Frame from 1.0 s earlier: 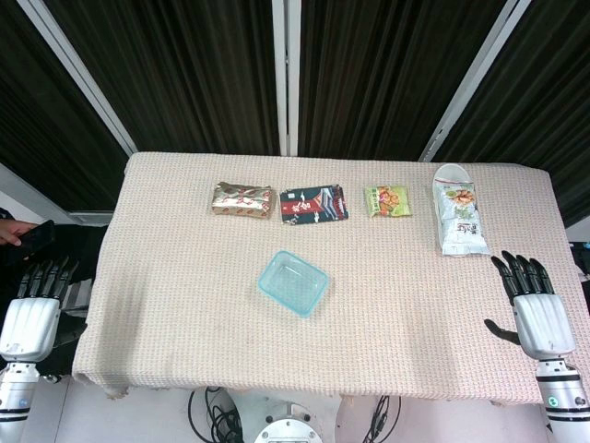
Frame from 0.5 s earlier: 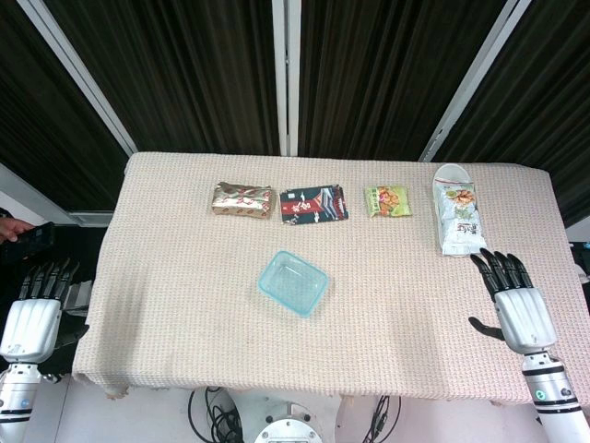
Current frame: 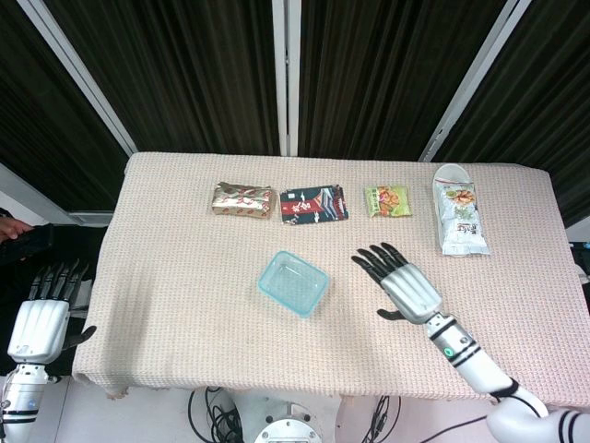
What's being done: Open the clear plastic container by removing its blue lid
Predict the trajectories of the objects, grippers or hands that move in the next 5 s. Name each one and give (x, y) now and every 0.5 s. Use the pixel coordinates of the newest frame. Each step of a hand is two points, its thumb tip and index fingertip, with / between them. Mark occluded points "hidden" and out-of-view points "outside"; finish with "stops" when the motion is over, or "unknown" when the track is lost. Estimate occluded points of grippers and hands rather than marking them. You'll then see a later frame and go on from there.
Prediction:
blue lid: (293, 283) (290, 282) (276, 278) (270, 272) (270, 272) (271, 272) (272, 272) stops
clear plastic container: (293, 284) (290, 283) (276, 279) (270, 273) (270, 273) (271, 273) (272, 273) stops
left robot hand: (95, 327)/(88, 264) (97, 326)/(89, 264) (114, 317)/(115, 256) (170, 299)/(189, 242) (230, 298)/(257, 245) (249, 295)/(276, 243) (254, 295)/(278, 245) (258, 295)/(280, 246) stops
right robot hand: (378, 311)/(352, 258) (338, 304)/(310, 252) (310, 281)/(280, 231) (312, 271)/(284, 221) (348, 284)/(325, 229) (350, 294)/(328, 239) (336, 303)/(312, 252) (313, 309)/(287, 261) (296, 308)/(270, 262) (292, 306)/(267, 260) (291, 303)/(267, 257)
human hand: (16, 236)/(33, 228) (12, 249)/(37, 228) (9, 249)/(36, 226) (3, 242)/(40, 225) (5, 241)/(42, 225) (23, 239)/(42, 222) (11, 240)/(41, 222) (6, 240)/(43, 222) (7, 240)/(44, 223) (8, 242)/(44, 225) (7, 245)/(43, 230)

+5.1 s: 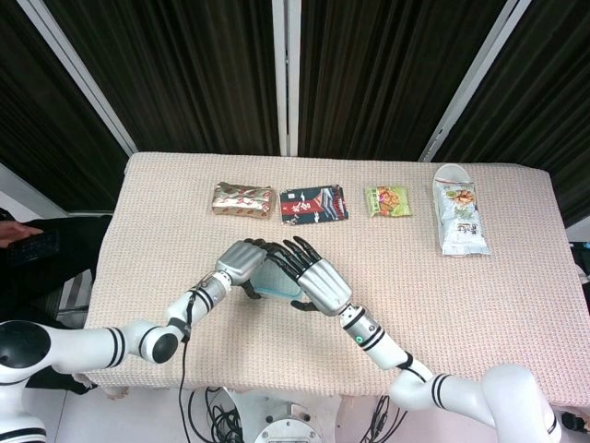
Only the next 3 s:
blue lid: (276, 273) (276, 273) (276, 273) (276, 274) (275, 272) (289, 254) (325, 219)
left robot hand: (260, 297)/(281, 247) (261, 297)/(281, 247) (262, 298)/(283, 247) (262, 299)/(285, 245) (259, 297)/(281, 242) (225, 284)/(240, 226) (171, 269)/(173, 207)
right robot hand: (291, 303)/(267, 256) (293, 301)/(269, 254) (291, 297)/(270, 259) (288, 291)/(272, 271) (286, 288)/(282, 280) (300, 270)/(297, 263) (337, 233)/(336, 226)

